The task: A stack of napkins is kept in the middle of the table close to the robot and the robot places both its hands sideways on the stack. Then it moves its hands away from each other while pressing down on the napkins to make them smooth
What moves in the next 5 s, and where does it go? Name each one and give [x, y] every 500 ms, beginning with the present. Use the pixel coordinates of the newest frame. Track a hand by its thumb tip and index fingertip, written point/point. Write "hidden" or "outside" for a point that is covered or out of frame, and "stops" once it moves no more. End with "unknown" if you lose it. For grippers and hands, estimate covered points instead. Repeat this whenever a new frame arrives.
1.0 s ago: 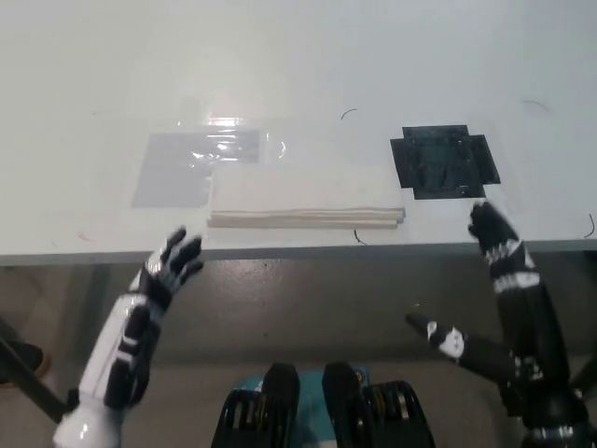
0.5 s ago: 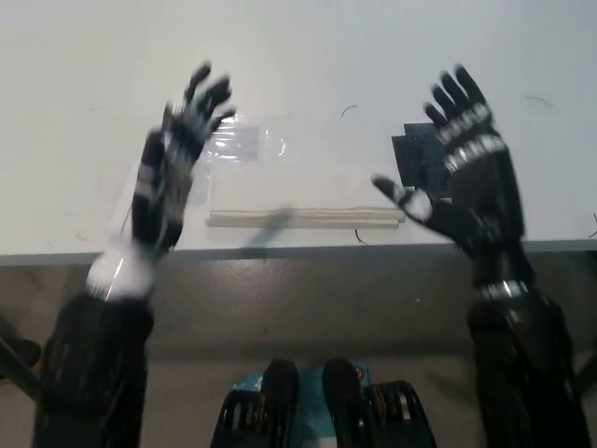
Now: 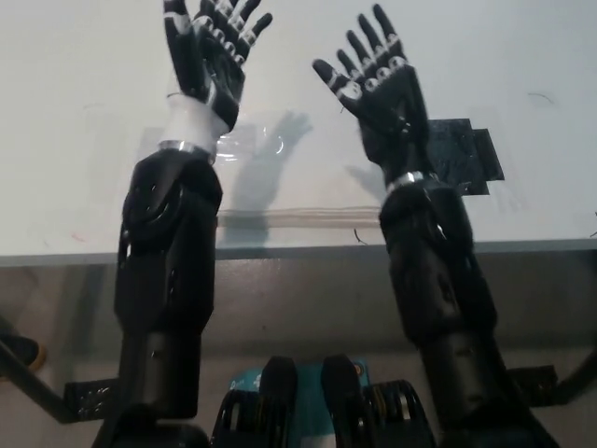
left robot hand: [171, 0]/[220, 0] [228, 18]/[271, 38] [251, 51]/[286, 72] [259, 85]/[286, 102] [263, 96]/[287, 108] [241, 106]/[268, 113] [170, 124]/[204, 125] [114, 151]/[152, 151] [115, 202]/[154, 191] [111, 300]/[148, 262] [125, 338]/[153, 292]
right robot hand: [315, 63]/[376, 6] [291, 62]/[337, 33] [287, 92]/[331, 68] [298, 144]/[329, 107] [299, 148]/[333, 110] [309, 137]/[356, 110] [355, 134]/[400, 110] [395, 146]/[444, 120] [429, 199]/[490, 153] [431, 298]/[503, 217] [402, 349]/[462, 252]

